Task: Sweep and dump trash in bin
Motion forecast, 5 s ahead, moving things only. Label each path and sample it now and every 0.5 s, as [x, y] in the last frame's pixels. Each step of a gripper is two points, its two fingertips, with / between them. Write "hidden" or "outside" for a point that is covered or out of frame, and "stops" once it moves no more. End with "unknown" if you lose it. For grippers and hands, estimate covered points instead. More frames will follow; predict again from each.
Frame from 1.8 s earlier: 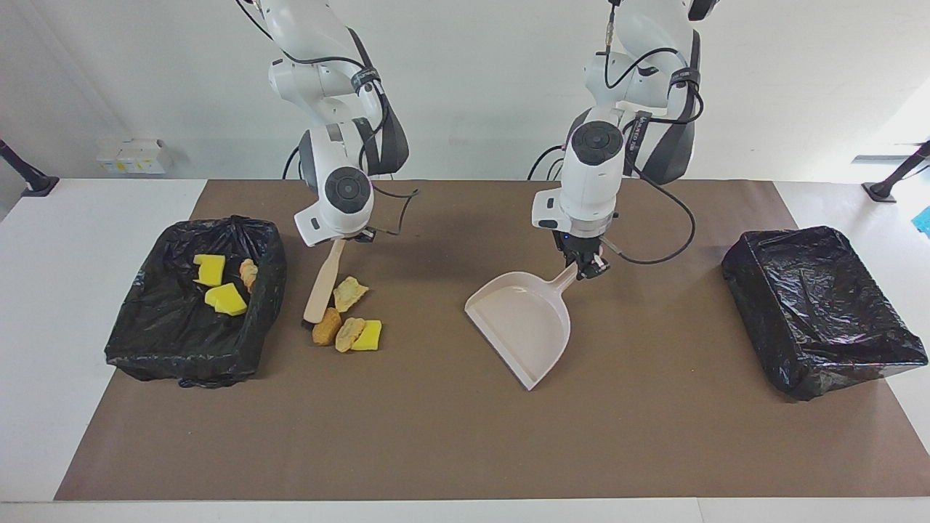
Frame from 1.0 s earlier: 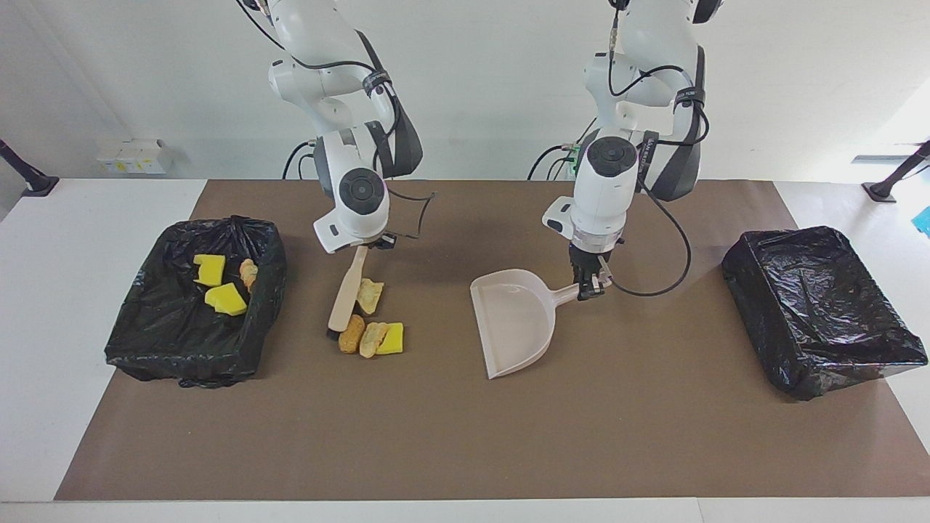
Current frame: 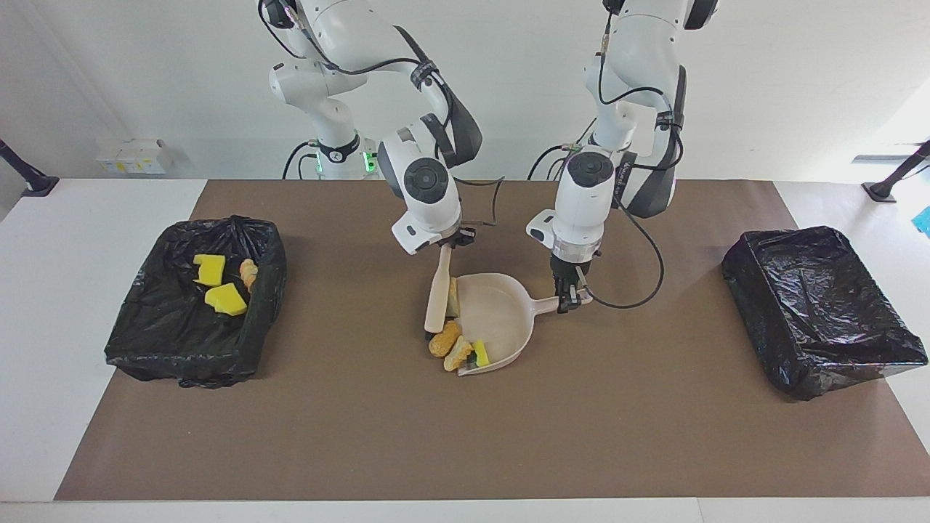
wooden-handled brush: [439, 289] [456, 287] [453, 274] [417, 265] [433, 254] [473, 235] [492, 230] [489, 228] [481, 222] [478, 221] [468, 217]
beige dustpan: [497, 320] [492, 320] [489, 320] [491, 323] [506, 326] [545, 320] [632, 299] [718, 266] [792, 236] [821, 238] [867, 273]
striped bread piece: [452, 298] [474, 297] [483, 298] [489, 301] [503, 303] [539, 296] [623, 275] [706, 244] [778, 217] [808, 219] [823, 260]
golden-brown bread roll: [445, 338] [467, 336] [468, 334] [474, 338] [490, 342] [529, 337] [615, 316] [703, 281] [777, 249] [805, 251] [842, 292]
pale oblong bread piece: [458, 353] [476, 354] [476, 353] [482, 358] [501, 362] [541, 360] [630, 340] [720, 305] [796, 270] [825, 270] [862, 312]
yellow and green sponge: [477, 353] [498, 344] [499, 340] [504, 343] [524, 347] [566, 344] [656, 325] [745, 293] [820, 258] [851, 256] [889, 289]
robot's left gripper: [558, 302]/[561, 312] [549, 305]/[552, 315] [550, 305]/[552, 315] [551, 305]/[554, 316] [573, 310]/[577, 321] [627, 301]/[632, 314] [713, 289]/[719, 303] [794, 261]/[801, 274] [877, 224]/[886, 235] outside outside
robot's right gripper: [441, 245]/[452, 246] [471, 236]/[482, 236] [454, 225]/[465, 225] [415, 206]/[427, 206] [419, 205]/[430, 205] [479, 184]/[489, 185] [487, 189]/[497, 189] [483, 189]/[493, 189] [472, 181]/[482, 181] [463, 186]/[491, 187] [444, 198]/[483, 199]

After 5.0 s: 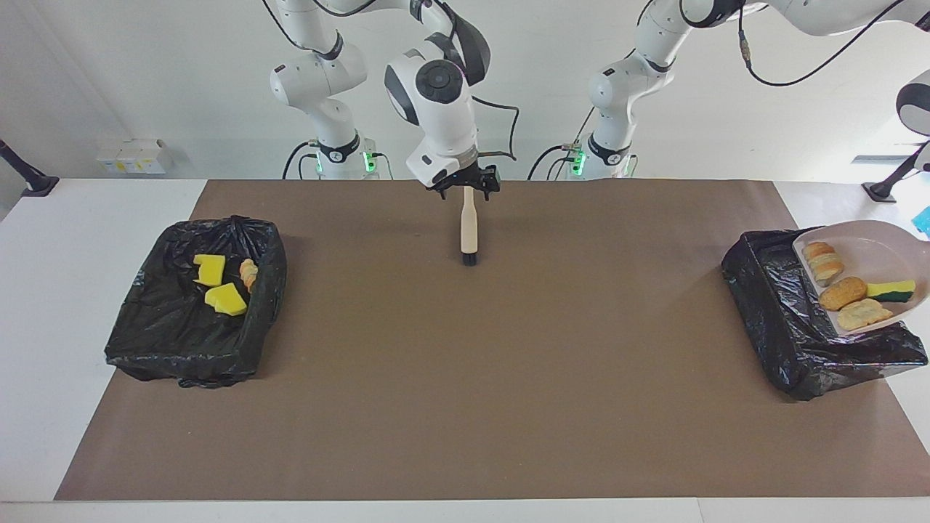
beige dustpan: [869, 275] [882, 273] [911, 237] [841, 260] [754, 290] [695, 316] [628, 337] [542, 349] [496, 354] [476, 359] [475, 360]
striped bread piece: [824, 261] [782, 276] [785, 275] [785, 275] hidden [785, 275] stops
golden-brown bread roll: [843, 293] [796, 302] [788, 305] [788, 305] hidden [788, 305] stops
pale oblong bread piece: [863, 314] [836, 321] [859, 353] stops
yellow and green sponge: [891, 291] [862, 302] [881, 340] stops
robot's left gripper: outside outside outside [921, 192]/outside [815, 231]/[829, 241] [712, 255]/[728, 262] [616, 269]/[631, 271] [523, 280]/[537, 281] [481, 289]/[494, 290] [473, 297]/[501, 297] [522, 286]/[566, 281]
robot's right gripper: [442, 199]/[482, 200] [355, 249]/[400, 251] [249, 240]/[300, 242] [223, 227]/[276, 228] [197, 225]/[250, 227] [194, 214]/[246, 216] [207, 203]/[258, 203] stops

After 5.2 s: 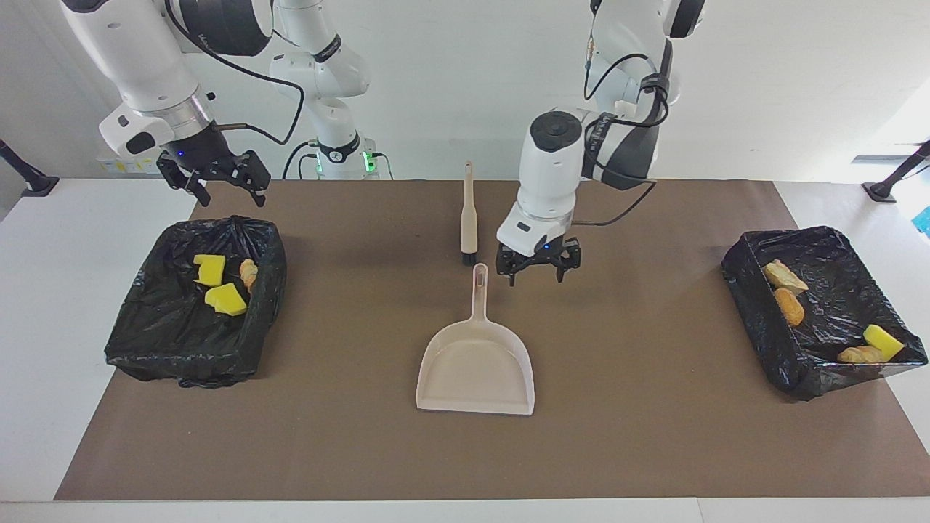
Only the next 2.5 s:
robot's left gripper: [564, 285]/[610, 282] [668, 255]/[719, 257] [710, 217]/[760, 221] [710, 198]/[761, 203] [710, 188]/[762, 194] [712, 188]/[764, 193]

